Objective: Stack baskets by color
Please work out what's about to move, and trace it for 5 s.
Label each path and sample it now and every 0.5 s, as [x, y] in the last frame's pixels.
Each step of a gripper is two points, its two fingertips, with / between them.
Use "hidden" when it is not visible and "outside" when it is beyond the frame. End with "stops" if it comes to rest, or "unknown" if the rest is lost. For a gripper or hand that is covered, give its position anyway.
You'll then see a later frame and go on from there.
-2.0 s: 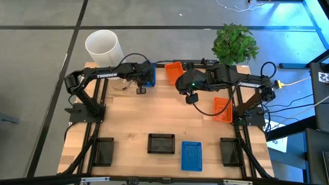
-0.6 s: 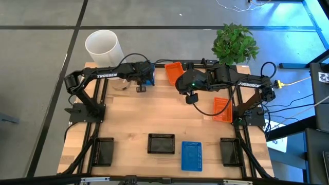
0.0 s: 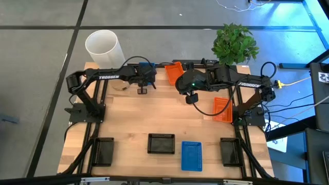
robot's left gripper: [146, 78]/[146, 81] [147, 81]/[147, 83] [147, 78]/[148, 80] [146, 86]/[147, 89] [141, 106]/[140, 109] [138, 113]/[138, 116] stops
robot's right gripper: [179, 83]/[178, 80] [179, 83]/[178, 80] [179, 83]/[179, 80] [187, 99]/[186, 97] [199, 130]/[199, 130] [204, 145]/[204, 145] [202, 146]/[202, 145] [198, 148]/[196, 143] [193, 148]/[192, 142] [189, 144]/[187, 139] [190, 144]/[188, 139]

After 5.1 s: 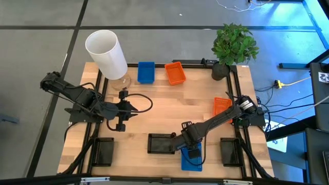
blue plastic basket: [192, 156] [192, 156] [193, 149] [186, 128] [173, 101] [170, 86] stops
robot's left gripper: [139, 111]/[138, 114] [139, 111]/[138, 114] [139, 111]/[138, 114] [139, 111]/[138, 114] [140, 104]/[140, 107] [150, 96]/[150, 99] [159, 97]/[158, 99] [160, 94]/[159, 96] [160, 92]/[159, 94] stops
robot's right gripper: [190, 144]/[189, 139] [189, 146]/[188, 141] [188, 140]/[188, 140] [184, 117]/[184, 117] [175, 83]/[175, 83] [173, 74]/[173, 74] stops

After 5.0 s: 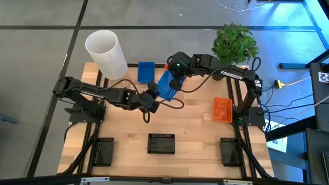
blue plastic basket: [170, 85] [169, 86] [166, 85] [158, 80] [150, 70] [148, 68] [148, 70] [148, 72] stops
robot's left gripper: [160, 92]/[160, 93] [160, 95]/[160, 95] [159, 95]/[159, 95] [153, 92]/[153, 92] [149, 80]/[149, 80] [147, 77]/[147, 77] [146, 77]/[146, 77] [146, 78]/[146, 79] [146, 77]/[146, 78] [151, 85]/[151, 85] [144, 98]/[144, 98]
robot's right gripper: [171, 75]/[172, 74] [171, 76]/[171, 76] [170, 78]/[171, 74] [176, 69]/[178, 64] [178, 69]/[179, 64] [178, 69]/[179, 64] [178, 69]/[179, 64] [178, 69]/[179, 64] [178, 69]/[179, 63] [183, 73]/[184, 67] [185, 86]/[185, 86]

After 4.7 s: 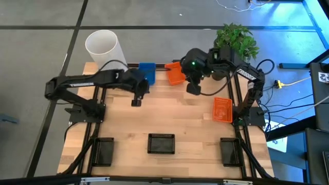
orange plastic basket: [223, 109] [223, 109] [223, 109] [223, 109] [223, 109] [223, 109] [223, 109] [223, 109] [221, 107] [209, 95] [198, 83]
robot's left gripper: [150, 92]/[150, 92] [140, 100]/[140, 100] stops
robot's right gripper: [185, 80]/[186, 78] [191, 90]/[191, 90] [209, 102]/[209, 102] [216, 114]/[219, 112] [215, 115]/[220, 113] [211, 113]/[217, 111] [211, 109]/[217, 108] [212, 108]/[217, 106] [214, 110]/[217, 109] [207, 106]/[207, 106] [191, 87]/[191, 87]

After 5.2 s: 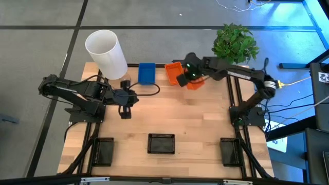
orange plastic basket: [193, 78] [187, 76] [180, 73] [180, 72] [182, 73] [183, 73] [182, 74] [181, 74] [180, 74] [179, 74] [175, 76]
robot's right gripper: [185, 78]/[185, 78] [172, 67]/[172, 67] [171, 72]/[171, 72] [171, 72]/[171, 72] [175, 74]/[175, 74] [175, 74]/[176, 74] [175, 74]/[176, 73] [176, 72]/[178, 71] [189, 66]/[189, 66] [197, 72]/[197, 72] [190, 78]/[190, 78]

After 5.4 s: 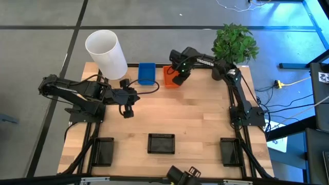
black plastic basket: [103, 152] [103, 152] [103, 152] [103, 152] [103, 152] [103, 152] [103, 152] [103, 152] [103, 152] [102, 151] [106, 146]
robot's left gripper: [141, 98]/[141, 98] [140, 98]/[140, 98] [131, 105]/[131, 105] [117, 126]/[117, 126] [111, 130]/[112, 134] [110, 135]/[110, 139] [112, 138]/[113, 142] [109, 137]/[109, 141] [108, 135]/[108, 139] [108, 134]/[108, 137] [110, 136]/[110, 136]
robot's right gripper: [183, 82]/[183, 82] [175, 78]/[175, 78] [174, 75]/[174, 75] [171, 87]/[171, 87] [170, 96]/[170, 96] [170, 105]/[170, 105] [171, 109]/[171, 109] stops

